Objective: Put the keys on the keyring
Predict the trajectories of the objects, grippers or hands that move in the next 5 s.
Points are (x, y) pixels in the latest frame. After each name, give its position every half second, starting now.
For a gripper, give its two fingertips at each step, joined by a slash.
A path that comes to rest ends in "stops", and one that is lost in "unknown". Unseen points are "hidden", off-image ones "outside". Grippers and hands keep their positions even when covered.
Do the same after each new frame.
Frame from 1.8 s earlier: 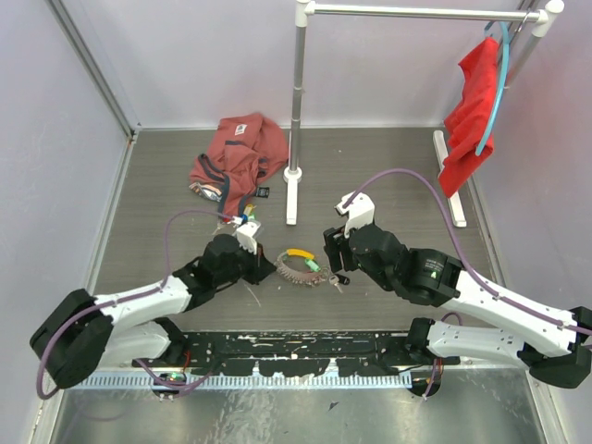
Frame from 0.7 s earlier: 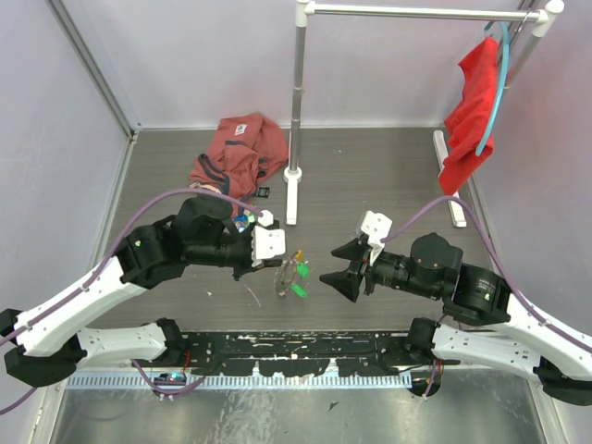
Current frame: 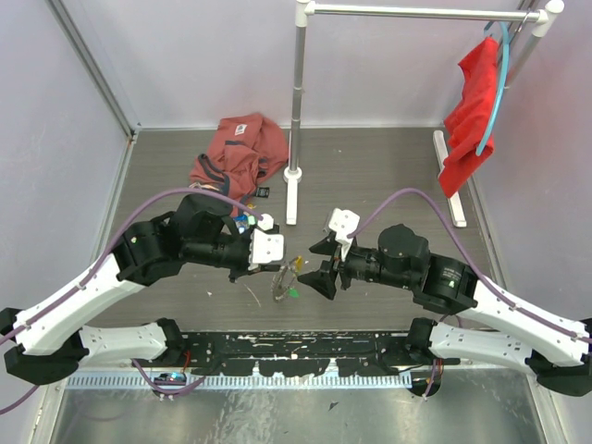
large metal keyring with yellow sleeve: (288, 279) (289, 280) (289, 281) (289, 282) (291, 284) (289, 294) (285, 302) (280, 302) (277, 296) (285, 279) (297, 269)
robot's left gripper: (280, 267)/(280, 267) (281, 267)/(281, 267) (282, 267)/(282, 267) (283, 268)/(283, 268) (284, 271)/(284, 271) (282, 280)/(282, 280) (280, 286)/(280, 286) (279, 286)/(279, 286) (282, 277)/(282, 277) (279, 276)/(277, 284) (283, 258)/(281, 278)
robot's right gripper: (299, 277)/(309, 250) (293, 280)/(304, 253) (294, 270)/(304, 247) (304, 256)/(315, 239) (308, 275)/(317, 246) (299, 293)/(299, 263) (288, 290)/(287, 277) (287, 292)/(286, 289) (291, 280)/(291, 280) (302, 264)/(302, 264) (311, 258)/(311, 258)

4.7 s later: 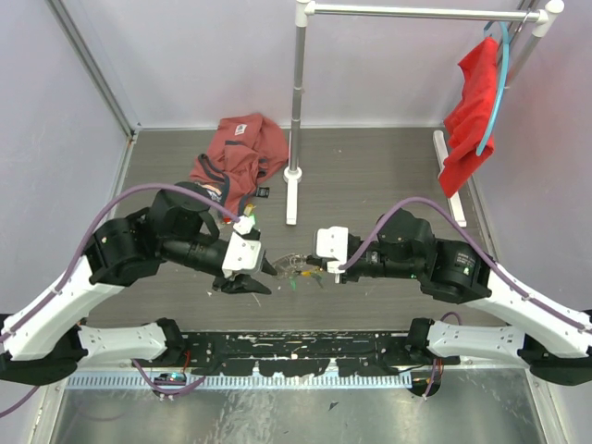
large metal keyring with yellow sleeve: (296, 267) (298, 271) (292, 280) (294, 281) (295, 281) (315, 278) (313, 289) (293, 282) (294, 281) (308, 282) (325, 287)
robot's left gripper: (276, 275)/(272, 292) (293, 248)/(292, 267) (309, 258)/(308, 270) (307, 262)/(306, 271) (306, 268)/(306, 268) (304, 266)/(304, 266) (305, 264)/(305, 264) (305, 261)/(305, 261) (305, 261)/(305, 261) (305, 257)/(305, 267) (314, 257)/(314, 270)
robot's right gripper: (308, 259)/(308, 259) (310, 263)/(310, 263) (309, 271)/(309, 271) (308, 272)/(308, 272) (309, 272)/(309, 270) (315, 275)/(314, 262) (312, 270)/(313, 257) (307, 271)/(309, 258) (304, 263)/(304, 263) (315, 266)/(315, 266) (323, 275)/(323, 275)

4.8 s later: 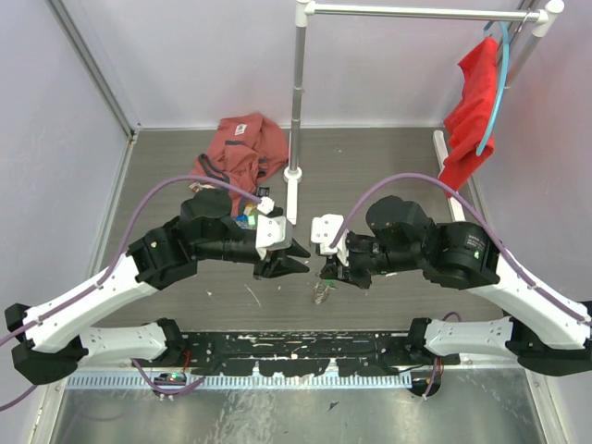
large metal keyring with yellow sleeve: (325, 285) (326, 289) (325, 280) (322, 282) (315, 277) (315, 270) (316, 271) (316, 272) (319, 273) (317, 276) (311, 276)
robot's left gripper: (310, 257)/(310, 269) (316, 259)/(315, 273) (320, 261)/(319, 272) (320, 267)/(320, 268) (319, 269)/(319, 269) (310, 255)/(310, 255) (310, 253)/(310, 253) (312, 256)/(312, 256) (314, 257)/(314, 257) (314, 259)/(314, 259) (310, 251)/(310, 264)
robot's right gripper: (321, 274)/(321, 274) (324, 273)/(324, 273) (322, 268)/(322, 268) (322, 267)/(322, 267) (322, 265)/(324, 253) (319, 260)/(322, 247) (313, 261)/(315, 250) (313, 260)/(315, 250) (315, 261)/(317, 250) (313, 260)/(313, 256) (315, 258)/(315, 258)

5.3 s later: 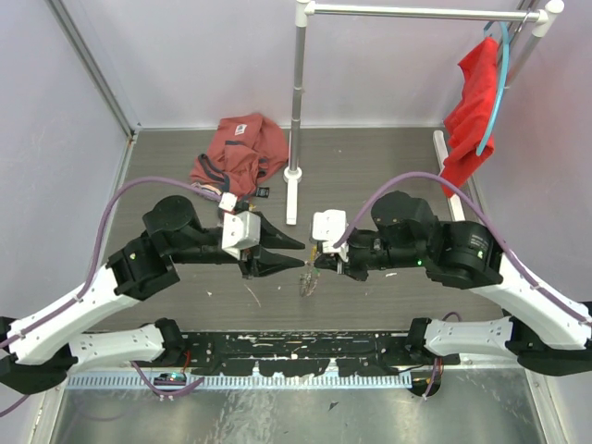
large metal keyring with yellow sleeve: (310, 273) (315, 277) (313, 277) (305, 274) (318, 277) (319, 277) (308, 270) (294, 264) (280, 259) (260, 263) (233, 238)
robot's left gripper: (306, 248)/(306, 262) (307, 257)/(306, 270) (308, 255)/(308, 268) (312, 260)/(311, 270) (312, 261)/(312, 268) (313, 262)/(313, 264) (310, 258)/(310, 258) (297, 255)/(297, 255) (275, 249)/(275, 249) (255, 246)/(255, 246) (232, 217)/(232, 217)
robot's right gripper: (316, 263)/(316, 263) (319, 264)/(319, 264) (317, 264)/(317, 264) (316, 262)/(316, 262) (316, 262)/(316, 262) (316, 263)/(316, 263) (315, 265)/(316, 253) (343, 247)/(350, 233) (334, 211)/(342, 208) (309, 202)/(320, 200) (277, 202)/(286, 200)

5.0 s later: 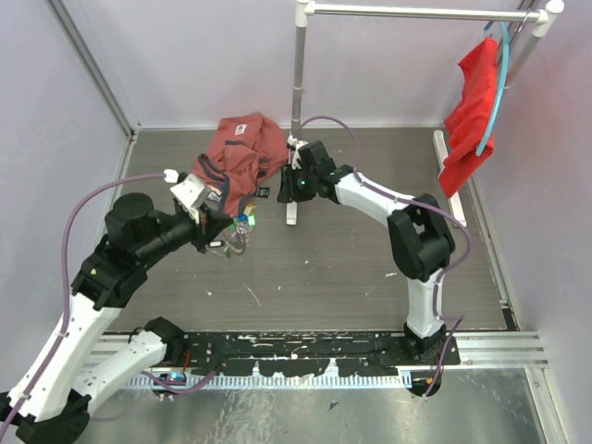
large metal keyring with yellow sleeve: (233, 239) (236, 225) (227, 227) (223, 230) (228, 232) (228, 229) (225, 234) (215, 233) stops
key with green tag: (252, 221) (252, 221) hidden hidden (253, 233) (257, 229) (257, 233) (257, 231) (257, 234) stops
robot's left gripper: (232, 218)/(232, 218) (222, 202)/(222, 202) (219, 206)/(219, 206) (219, 207)/(219, 207) (220, 207)/(220, 207) (221, 208)/(221, 208) (220, 208)/(220, 208) (206, 205)/(206, 205) stops
robot's right gripper: (279, 201)/(288, 199) (249, 210)/(257, 207) (242, 223)/(250, 218) (248, 229)/(255, 224) (252, 228)/(252, 228) (270, 236)/(270, 236) (259, 234)/(266, 226) (248, 227)/(257, 223) (250, 228)/(259, 224) (251, 231)/(257, 227) (255, 232)/(257, 231)

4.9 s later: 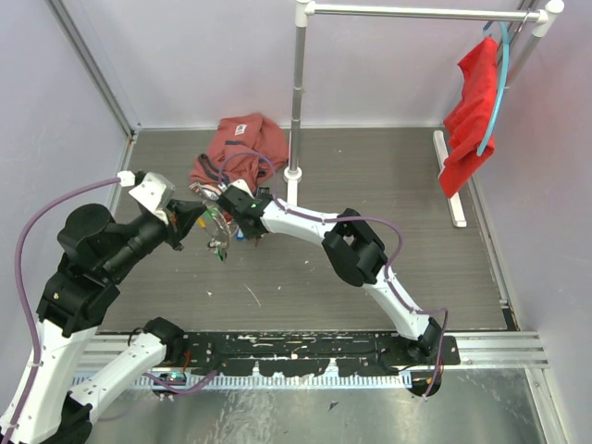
large metal keyring with yellow sleeve: (216, 231) (218, 231) (224, 235) (241, 239) (268, 252) (294, 252) (293, 245) (292, 248) (295, 254) (297, 262) (298, 248)
key with green tag: (256, 238) hidden hidden (296, 228) (303, 241) (311, 257) (308, 254) (305, 249) (306, 248) (302, 244) (301, 241)
robot's left gripper: (205, 203)/(205, 203) (206, 203)/(206, 203) (213, 206)/(213, 206) (232, 214)/(232, 214) (271, 233)/(271, 233) (293, 237)/(293, 237) stops
robot's right gripper: (255, 233)/(258, 231) (259, 229)/(259, 229) (274, 222)/(274, 222) (292, 221)/(292, 221) (308, 235)/(308, 235) (317, 249)/(317, 249) (312, 245)/(312, 245) (307, 239)/(307, 239) (306, 235)/(306, 235) stops

